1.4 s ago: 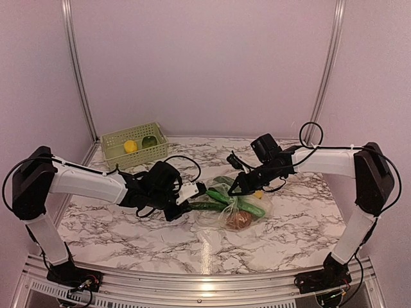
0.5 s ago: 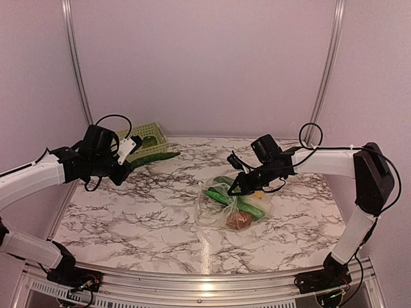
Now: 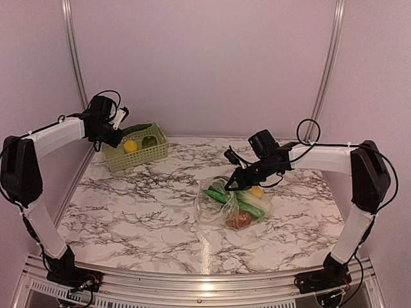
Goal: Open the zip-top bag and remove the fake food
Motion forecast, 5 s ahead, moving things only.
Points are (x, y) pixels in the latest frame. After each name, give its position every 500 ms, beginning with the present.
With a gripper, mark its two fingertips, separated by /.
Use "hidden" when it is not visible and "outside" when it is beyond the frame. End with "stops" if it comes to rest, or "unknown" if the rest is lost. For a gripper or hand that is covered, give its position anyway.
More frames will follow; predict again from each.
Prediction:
dark green cucumber: (132, 130) (133, 137) (135, 144) (136, 150) stops
bright green cucumber: (235, 203) (235, 203) (234, 202) (234, 202) (234, 200) (233, 199) (233, 198) (233, 198) (230, 202) (226, 198) (207, 175)
brown potato: (238, 219) (238, 219) (238, 219) (238, 219) (235, 216) (233, 214) (231, 212) (231, 211) (222, 212) (217, 210) (216, 207)
green and white bok choy: (240, 195) (239, 195) (239, 195) (239, 195) (239, 195) (239, 195) (239, 194) (239, 194) (236, 197) (235, 199) (234, 201)
robot's left gripper: (116, 137)/(119, 139) (117, 144)/(121, 146) (112, 139)/(125, 144) (116, 135)/(131, 137) (172, 184)/(184, 188) (201, 198)/(210, 195) (211, 196)/(218, 187) (217, 191)/(221, 186) (213, 193)/(215, 190) (215, 188)/(217, 186) (196, 161)/(198, 160)
robot's right gripper: (226, 188)/(226, 188) (225, 188)/(225, 188) (224, 188)/(224, 188) (224, 188)/(224, 188) (221, 184)/(221, 184) (220, 180)/(220, 180) (218, 178)/(218, 178) (218, 178)/(218, 178) (219, 177)/(219, 177) (218, 176)/(218, 176) (221, 182)/(221, 182)

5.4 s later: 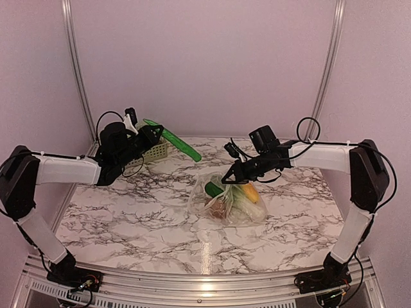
clear zip-top bag: (227, 201) (227, 201) (227, 201) (228, 201) (228, 202) (230, 204) (232, 208) (237, 215) (240, 216) (239, 216) (235, 212)
bright green cucumber: (173, 139) (140, 112) (132, 122) (132, 130) (132, 138) stops
brown potato: (216, 208) (216, 208) (216, 208) (216, 208) (216, 208) (218, 210) (219, 214) (222, 219) (222, 221) (220, 221) (199, 193)
robot's left gripper: (159, 130)/(162, 128) (124, 108)/(126, 105) (120, 121)/(122, 117) (121, 130)/(123, 124) (120, 129)/(125, 117) (134, 142)/(143, 132) (183, 176)/(195, 177) (213, 206)/(220, 221) (217, 216)/(222, 232) (215, 217)/(218, 230) (192, 196)/(198, 209)
robot's right gripper: (223, 182)/(223, 182) (223, 183)/(223, 183) (224, 183)/(224, 183) (224, 183)/(224, 183) (224, 183)/(224, 183) (225, 185)/(225, 185) (228, 194)/(228, 194) (232, 206)/(232, 206) (232, 206)/(232, 206) (232, 206)/(232, 206) (230, 199)/(230, 199)

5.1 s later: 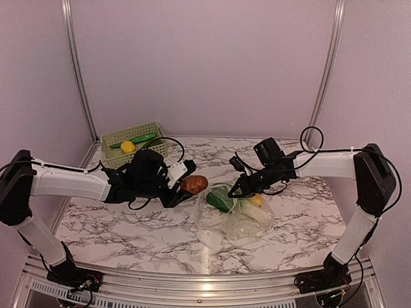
clear zip-top bag: (234, 211) (231, 205) (230, 201) (230, 199) (229, 198) (224, 196) stops
brown potato: (194, 185) (163, 132) (145, 128) (141, 134) (138, 142) stops
green and white bok choy: (238, 209) (238, 204) (238, 202) (238, 201) (237, 200) (232, 198) (228, 195) stops
yellow-orange mango: (253, 197) (252, 194) (252, 192) (251, 191) (251, 191) (247, 191) (242, 190) stops
robot's left gripper: (183, 184)/(191, 195) (154, 136)/(164, 141) (137, 135)/(147, 135) (133, 142)/(145, 139) (132, 148)/(145, 142) (175, 177)/(185, 171) (198, 192)/(207, 184) (205, 194)/(214, 184) (206, 196)/(215, 185) (210, 194)/(220, 182) (214, 192)/(220, 184)
robot's right gripper: (229, 196)/(229, 196) (226, 186)/(226, 186) (225, 180)/(225, 180) (224, 178)/(224, 178) (222, 175)/(222, 175) (209, 171)/(209, 171) (205, 168)/(205, 168) (232, 159)/(238, 161) (246, 174)/(253, 177) (240, 178)/(244, 181) (235, 180)/(235, 180)

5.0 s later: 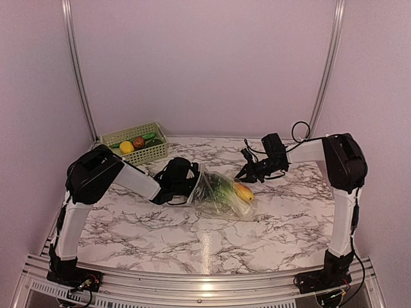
clear zip-top bag: (222, 194) (218, 195) (214, 189) (213, 185) (214, 190) stops
green and white bok choy: (225, 194) (214, 199) (203, 190) (189, 174) (166, 153) (136, 132) (130, 135) (133, 138) (132, 148) stops
yellow-orange mango: (243, 192) (236, 197) (230, 194) (227, 191) (230, 194) (230, 194) (230, 194) (230, 194) (230, 194) (228, 192) (227, 192)
robot's left gripper: (214, 192)/(220, 184) (206, 194)/(208, 192) (190, 186)/(192, 185) (178, 167)/(180, 166) (157, 145)/(158, 143) (119, 119)/(121, 117) (115, 134)/(116, 131) (120, 140)/(124, 126) (120, 142)/(131, 123) (148, 161)/(160, 152) (170, 185)/(177, 180)
robot's right gripper: (235, 180)/(235, 180) (247, 178)/(247, 178) (250, 183)/(250, 183) (253, 182)/(253, 182) (254, 184)/(254, 184) (254, 184)/(254, 184) (254, 184)/(254, 184) (254, 184)/(254, 184) (253, 181)/(253, 181) (248, 170)/(252, 172) (251, 179)/(259, 184)

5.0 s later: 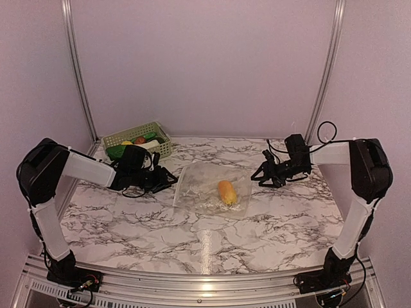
clear zip-top bag: (213, 190) (216, 190) (217, 194) (217, 200) (226, 190) (229, 192) (230, 192) (230, 193) (227, 194) (218, 198) (219, 196)
yellow-orange mango: (227, 193) (226, 194) (221, 198) (215, 204) (181, 182) (154, 146) (133, 133) (131, 135) stops
robot's left gripper: (170, 185)/(177, 180) (196, 183)/(202, 179) (213, 198)/(222, 192) (213, 201)/(221, 197) (179, 183)/(186, 177) (154, 152)/(161, 146) (126, 129)/(133, 122) (124, 136)/(133, 124) (121, 131)/(134, 119) (165, 168)/(176, 164) (181, 179)/(186, 177)
robot's right gripper: (251, 179)/(259, 184) (239, 191)/(243, 194) (232, 194)/(234, 196) (227, 197)/(227, 197) (245, 187)/(245, 187) (248, 191)/(248, 191) (249, 190)/(249, 190) (249, 190)/(249, 190) (249, 185)/(249, 185) (237, 185)/(237, 185) (237, 184)/(237, 184)

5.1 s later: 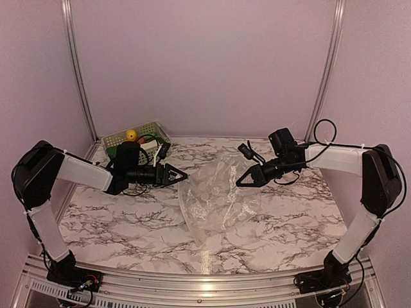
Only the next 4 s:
clear zip-top bag: (219, 196) (219, 196) (225, 198) (216, 150) (215, 177) (214, 193) stops
robot's left gripper: (182, 179)/(186, 177) (182, 184)/(185, 181) (180, 186)/(180, 186) (185, 128)/(185, 128) (221, 163)/(221, 164) (227, 209)/(232, 226) (202, 157)/(222, 177) (126, 149)/(148, 150) (109, 190)/(131, 184)
robot's right gripper: (237, 184)/(237, 184) (237, 183)/(237, 183) (248, 183)/(248, 183) (257, 174)/(264, 176) (272, 163)/(280, 166) (273, 167)/(281, 171) (274, 160)/(285, 163) (284, 159)/(297, 159) (289, 173)/(303, 173)

